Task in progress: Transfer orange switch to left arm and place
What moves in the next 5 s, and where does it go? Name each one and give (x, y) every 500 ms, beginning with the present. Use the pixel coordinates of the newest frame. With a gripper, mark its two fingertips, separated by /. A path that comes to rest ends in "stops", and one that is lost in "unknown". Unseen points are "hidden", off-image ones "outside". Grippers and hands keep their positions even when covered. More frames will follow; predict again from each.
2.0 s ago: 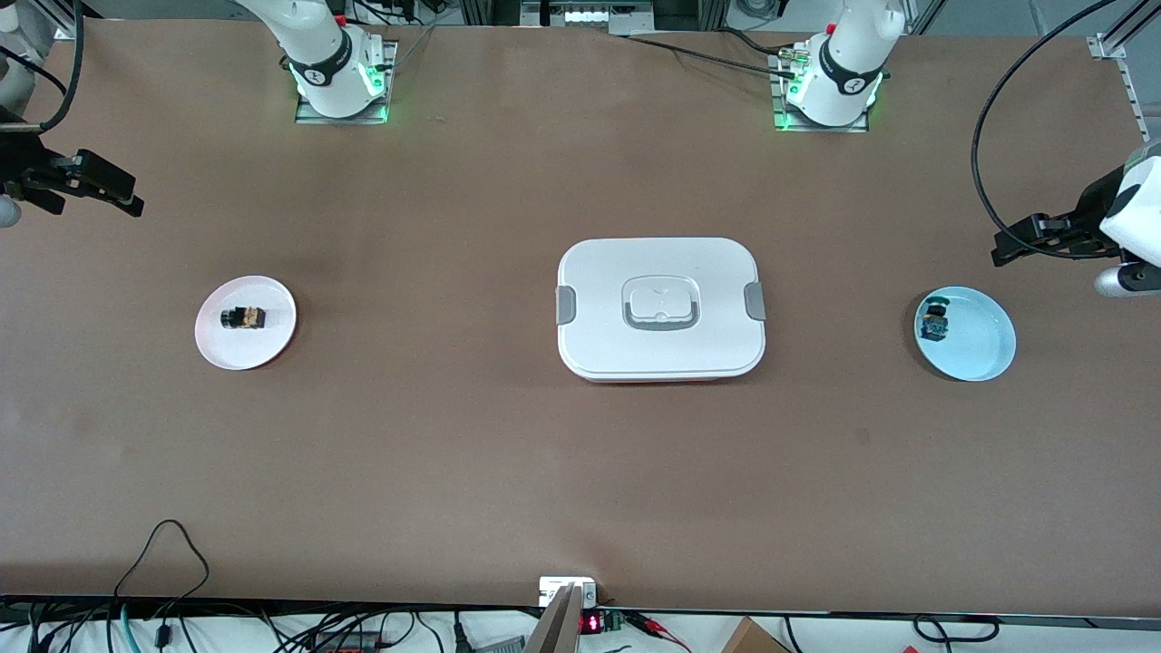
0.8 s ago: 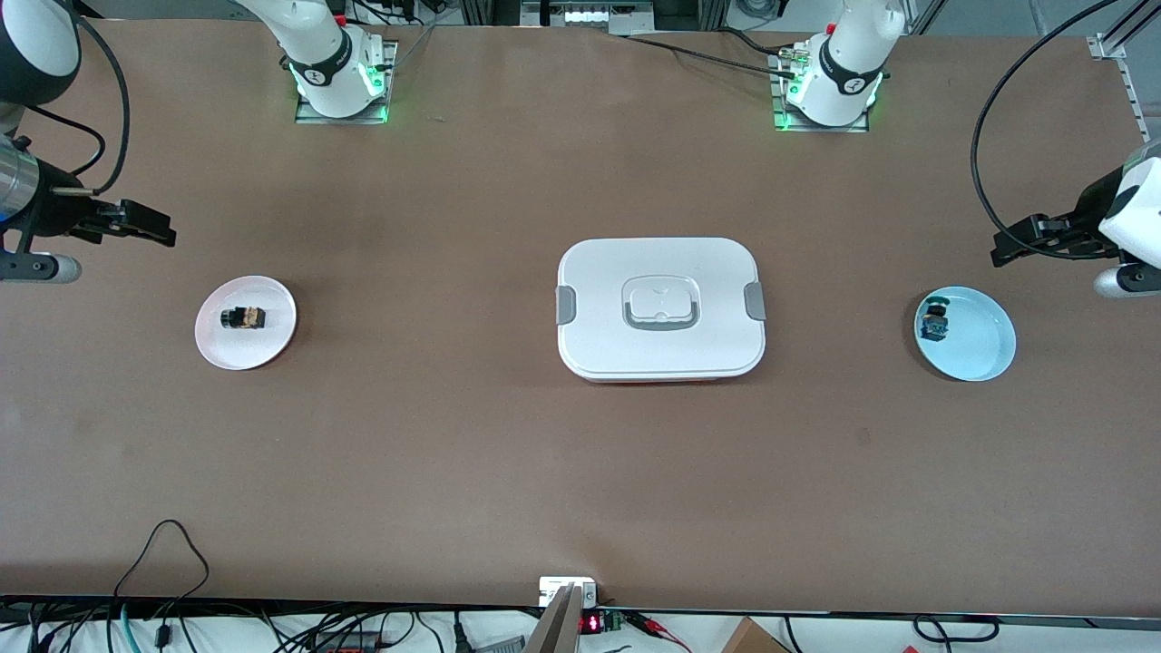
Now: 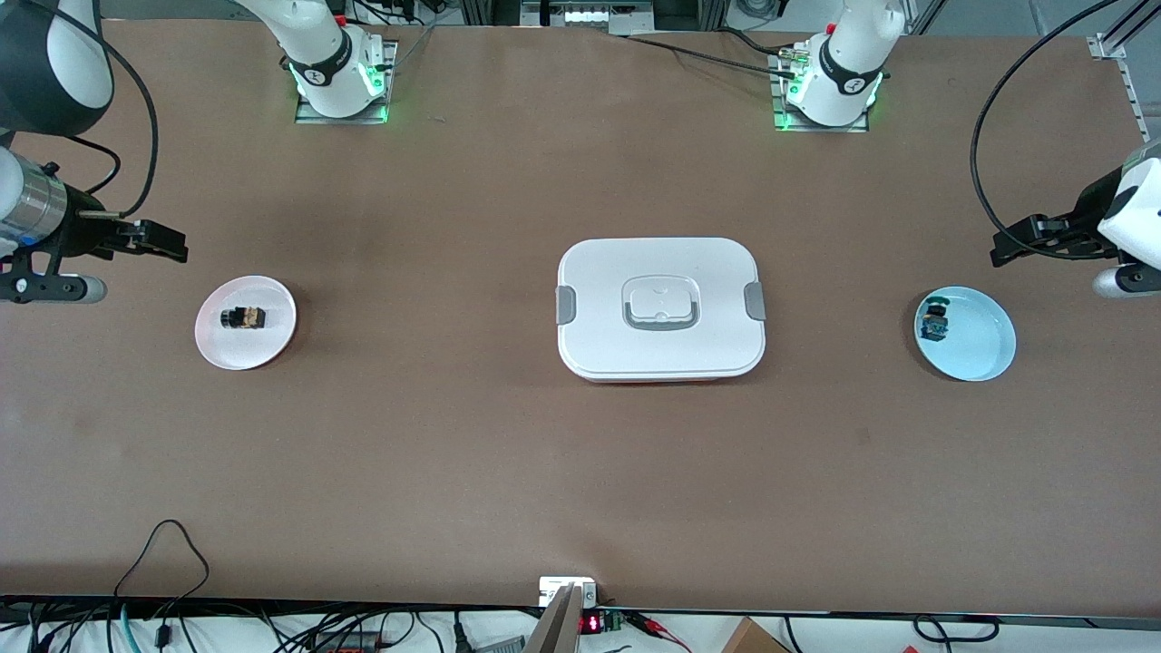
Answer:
robot's right gripper: (110, 250)/(177, 253) (119, 290)/(184, 294) (159, 323)/(218, 325) (179, 332)/(232, 330) (195, 328)/(246, 327) (210, 323)/(259, 321) (215, 318)/(263, 316) (215, 317)/(263, 315) (216, 317)/(263, 314) (224, 316)/(261, 314) (226, 318)/(262, 315)

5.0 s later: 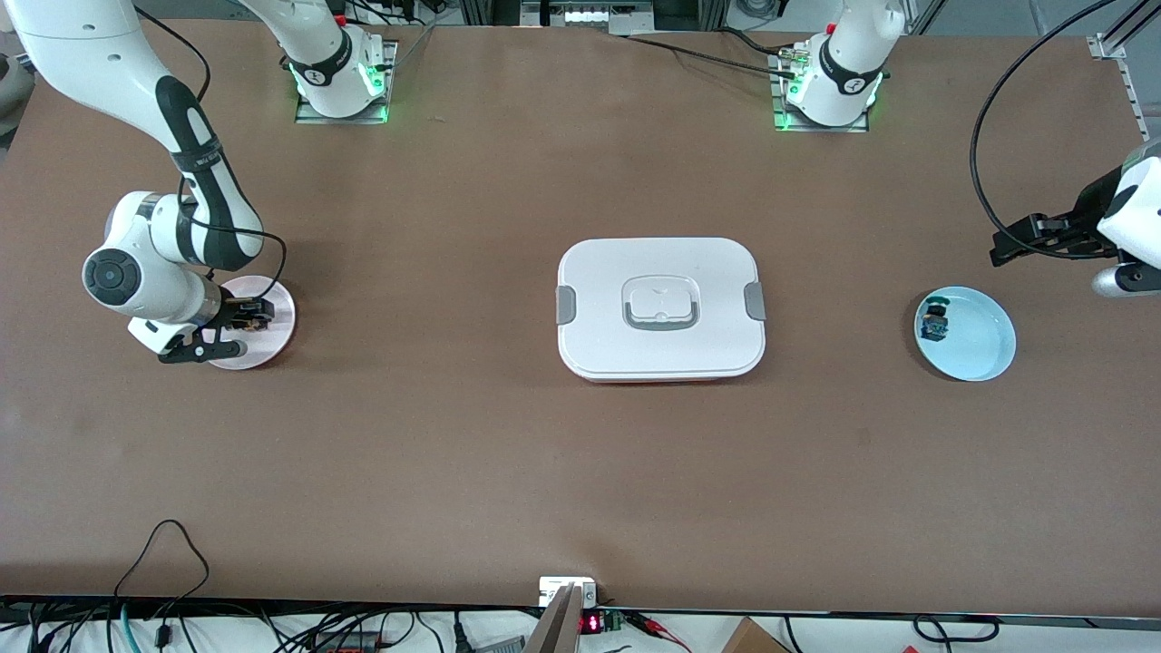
orange and black switch: (247, 316) (237, 309) (228, 303) (263, 288) (321, 263) (386, 259) (507, 229) (578, 218) (609, 205) (621, 210) (630, 204)
robot's left gripper: (995, 259)/(1066, 254) (994, 260)/(1065, 254) (994, 260)/(1067, 255) (992, 260)/(1064, 255) (966, 239)/(1032, 237) (927, 211)/(959, 213) (894, 214)/(885, 218) (815, 218)/(801, 229) (691, 182)/(694, 201) (649, 169)/(659, 190) (625, 179)/(638, 196)
robot's right gripper: (226, 318)/(262, 315) (202, 313)/(242, 308) (192, 311)/(235, 304) (215, 316)/(258, 296) (299, 284)/(332, 249) (372, 287)/(394, 239) (524, 250)/(532, 193) (589, 244)/(590, 185) (623, 228)/(623, 167) (631, 240)/(633, 181) (641, 231)/(643, 172)

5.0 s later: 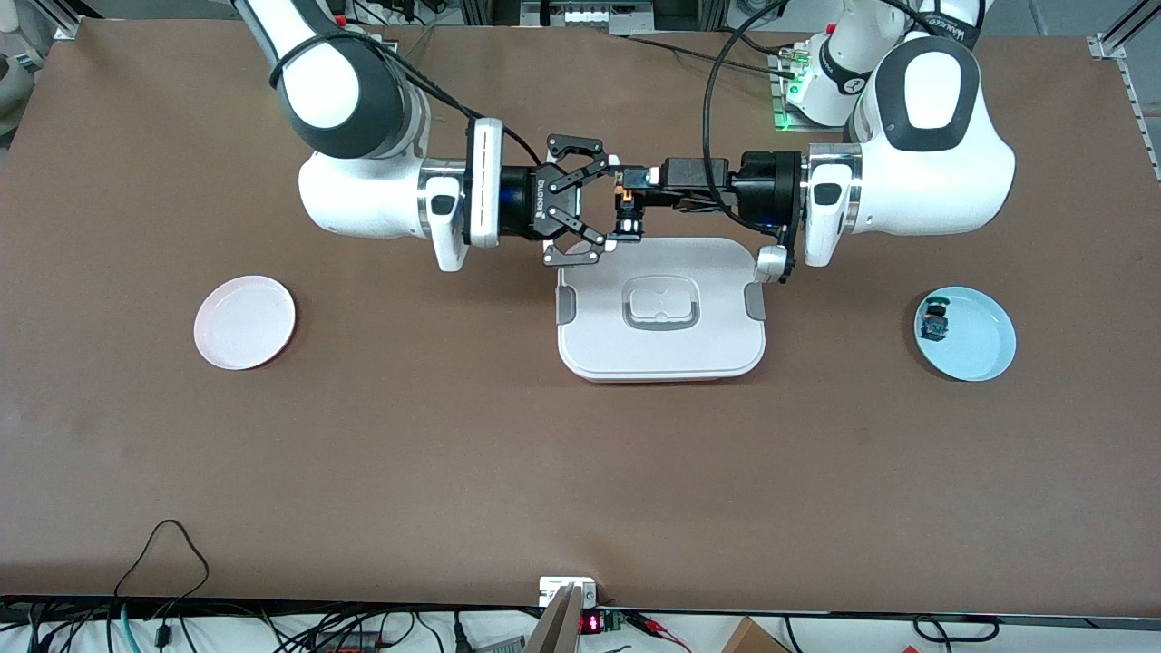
orange and black switch: (629, 205) (635, 198) (636, 198) (662, 207) (753, 224) (873, 242) (966, 271) (1003, 309) (992, 335) (985, 349) (985, 351)
robot's left gripper: (625, 178)/(639, 196) (621, 185)/(630, 196) (620, 188)/(625, 194) (636, 198)/(640, 204) (726, 209)/(729, 214) (858, 227)/(872, 232) (967, 262)/(991, 265) (995, 311)/(1018, 315) (983, 332)/(1005, 336) (973, 347)/(995, 352) (978, 356)/(1031, 368)
robot's right gripper: (639, 233)/(641, 174) (646, 226)/(648, 166) (646, 226)/(648, 167) (641, 236)/(644, 159) (614, 255)/(621, 175) (509, 294)/(517, 216) (385, 294)/(383, 221) (339, 297)/(340, 231) (282, 290)/(301, 238) (220, 261)/(263, 232) (130, 255)/(195, 239)

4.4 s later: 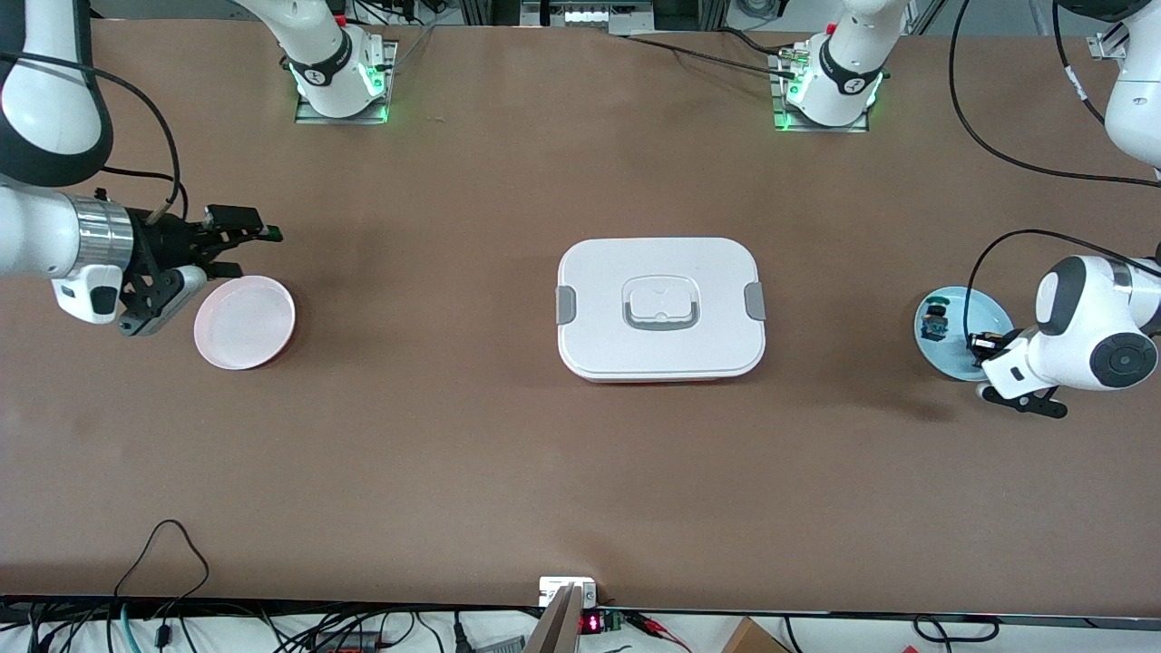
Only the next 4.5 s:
robot's left gripper: (975, 346)/(997, 351) (971, 351)/(1018, 361) (1001, 360)/(1061, 373) (1018, 338)/(1086, 352) (996, 311)/(1074, 332) (1003, 267)/(1084, 279) (1013, 243)/(1082, 249) (1006, 230)/(1075, 235) (1016, 234)/(1089, 238) (1025, 237)/(1100, 240)
robot's right gripper: (237, 267)/(274, 233) (161, 253)/(221, 235) (54, 254)/(127, 251) (33, 236)/(108, 244) (44, 238)/(116, 244) (29, 228)/(105, 233) (37, 231)/(112, 235) stops

